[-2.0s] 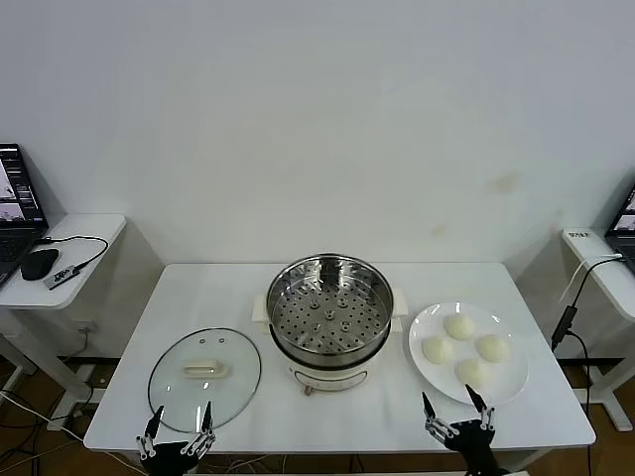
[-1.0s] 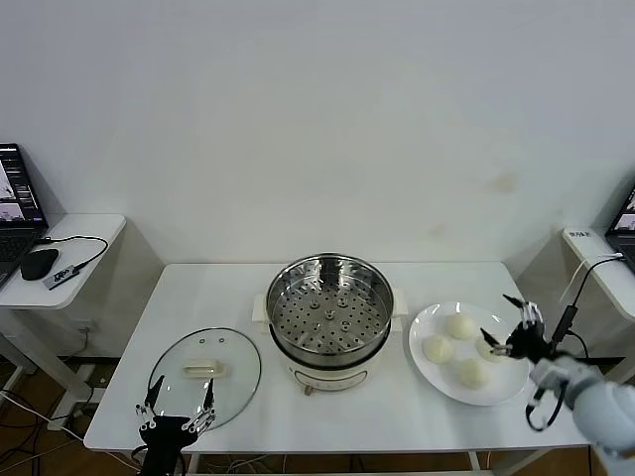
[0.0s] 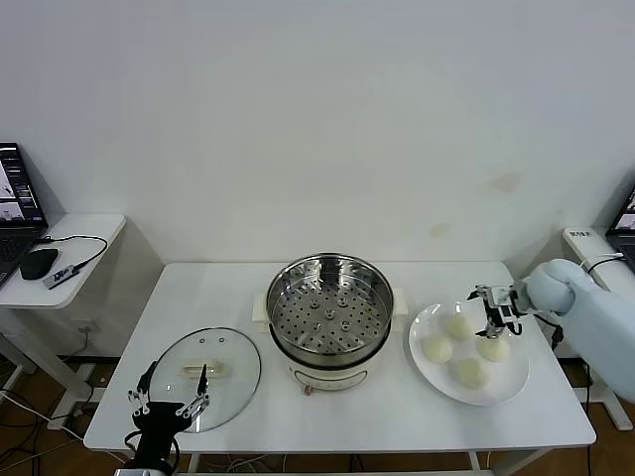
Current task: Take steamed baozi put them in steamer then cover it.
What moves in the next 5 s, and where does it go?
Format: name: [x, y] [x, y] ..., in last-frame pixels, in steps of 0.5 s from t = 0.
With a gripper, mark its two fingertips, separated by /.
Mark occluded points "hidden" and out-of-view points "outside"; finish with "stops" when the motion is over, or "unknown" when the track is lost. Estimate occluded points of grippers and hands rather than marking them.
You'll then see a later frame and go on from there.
white steamed bun: [459, 326] [459, 326] [458, 323] [463, 312] [445, 270] [378, 247] [333, 270] [324, 280] stops
robot's left gripper: [157, 359]/[206, 363] [151, 358]/[200, 362] [150, 358]/[199, 361] [153, 354]/[202, 358] [155, 350]/[204, 354] [145, 347]/[194, 350] [137, 346]/[188, 348] [138, 344]/[189, 346] [138, 344]/[190, 346] [145, 340]/[196, 344] [147, 334]/[197, 340]
robot's right gripper: [469, 302]/[475, 335] [459, 310]/[466, 340] [458, 313]/[463, 336] [463, 301]/[468, 323] [444, 251]/[451, 275] [363, 237]/[375, 262] [321, 265]/[341, 282] [315, 274]/[338, 286] [309, 272]/[341, 286] [348, 242]/[375, 268] [434, 266]/[449, 302]

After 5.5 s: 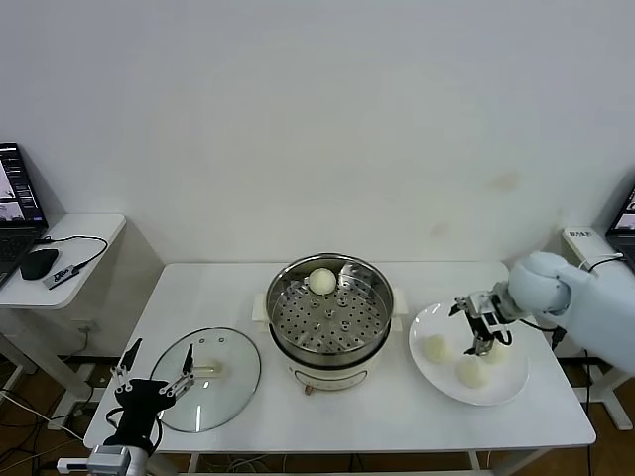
white steamed bun: [437, 348] [437, 348] [435, 346] [442, 323] [424, 279] [361, 268] [298, 295] [292, 305] stops
robot's right gripper: [453, 320]/[464, 356] [442, 333]/[452, 366] [434, 338]/[440, 361] [445, 319]/[450, 341] [429, 256]/[434, 281] [347, 260]/[351, 285] [298, 287]/[301, 311] [292, 291]/[296, 323] [326, 264]/[335, 299] [418, 284]/[432, 321] [464, 331]/[477, 368]

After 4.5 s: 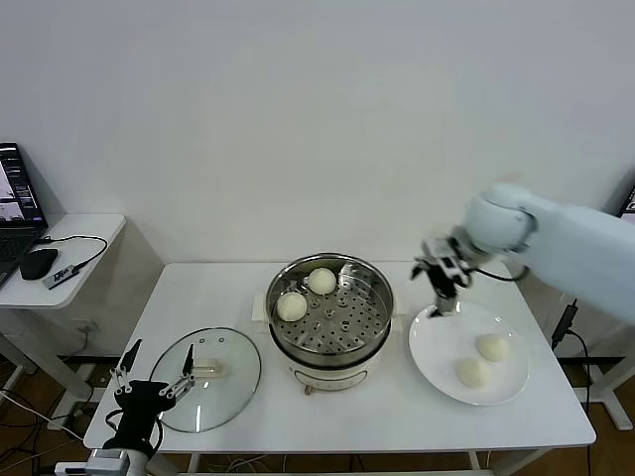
white steamed bun: [472, 372] [472, 372] [472, 372] [472, 370] [478, 350] [442, 278] [367, 287] [331, 315] [325, 330] [325, 336] [325, 335]
robot's left gripper: [143, 338]/[194, 343] [147, 345]/[196, 350] [143, 349]/[193, 354] [143, 348]/[193, 353] [143, 345]/[194, 350] [144, 344]/[194, 349] [137, 343]/[189, 347] [132, 344]/[184, 347] [132, 345]/[185, 348] [135, 344]/[188, 347] [144, 338]/[196, 343]
robot's right gripper: [418, 284]/[432, 321] [464, 331]/[477, 368] [471, 352]/[483, 387] [469, 360]/[476, 384] [473, 337]/[479, 361] [433, 267]/[440, 292] [353, 279]/[367, 303] [317, 314]/[338, 332] [314, 327]/[340, 340] [307, 327]/[343, 344] [336, 278]/[366, 305]

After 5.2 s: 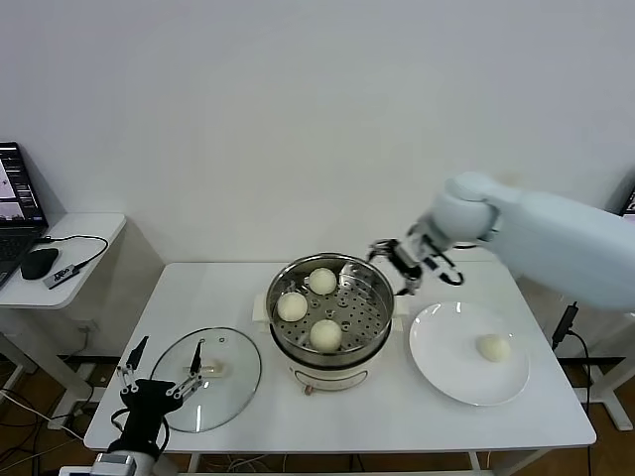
white steamed bun: [493, 347] [493, 347] [493, 347] [493, 347] [494, 342] [501, 334] [480, 290] [413, 267] [355, 285] [347, 301] [349, 304]
robot's left gripper: [150, 334]/[201, 341] [162, 333]/[212, 342] [162, 338]/[212, 347] [157, 340]/[207, 348] [155, 344]/[205, 351] [153, 342]/[204, 350] [157, 337]/[207, 345] stops
robot's right gripper: [375, 265]/[399, 297] [470, 298]/[481, 335] [509, 329]/[517, 365] [495, 330]/[501, 363] [493, 331]/[496, 356] [499, 325]/[502, 346] [479, 276]/[482, 300] [402, 249]/[405, 275] [354, 278]/[356, 303] [349, 293]/[351, 317] [353, 292]/[354, 318]

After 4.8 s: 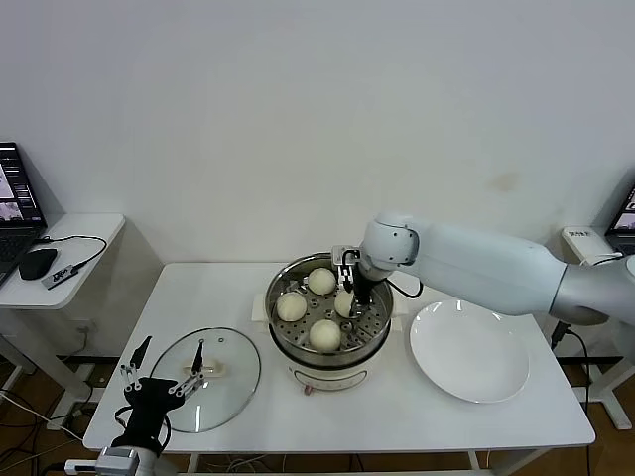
robot's left gripper: [152, 334]/[202, 341] [153, 334]/[203, 341] [154, 336]/[204, 343] [154, 340]/[203, 345] [146, 340]/[191, 353] [177, 356]/[192, 381] [191, 354]/[197, 379] [195, 341]/[200, 365] [195, 329]/[201, 353] [200, 328]/[207, 347] [203, 339]/[205, 344]
robot's right gripper: [351, 293]/[352, 317] [355, 283]/[357, 317] [356, 261]/[349, 298] [377, 226]/[349, 256] [487, 251]/[445, 259] [534, 322]/[490, 320] [539, 349]/[495, 346] [542, 362]/[496, 358] [539, 365]/[494, 362] [535, 367]/[490, 363] [533, 368]/[489, 365]

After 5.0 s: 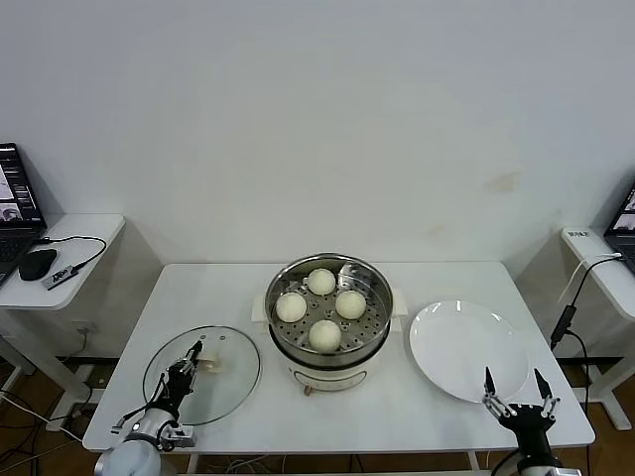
glass lid with cream handle: [201, 375] [184, 366] [157, 332] [203, 309] [266, 290] [311, 293] [327, 300] stops
robot's left gripper: [203, 339]/[205, 344] [183, 331]/[184, 333] [144, 296]/[145, 299] [195, 269]/[196, 272] [259, 249]/[260, 251] [306, 252]/[307, 255] [323, 260]/[323, 263] [327, 263]/[327, 265] [332, 267]/[332, 269] [334, 265]/[335, 277] [319, 262]/[325, 291]
robot's right gripper: [533, 368]/[489, 365] [529, 366]/[484, 364] [523, 363]/[479, 364] [513, 360]/[469, 363] [506, 360]/[463, 364] [499, 365]/[457, 370] [497, 366]/[455, 371] [495, 367]/[454, 372] stops

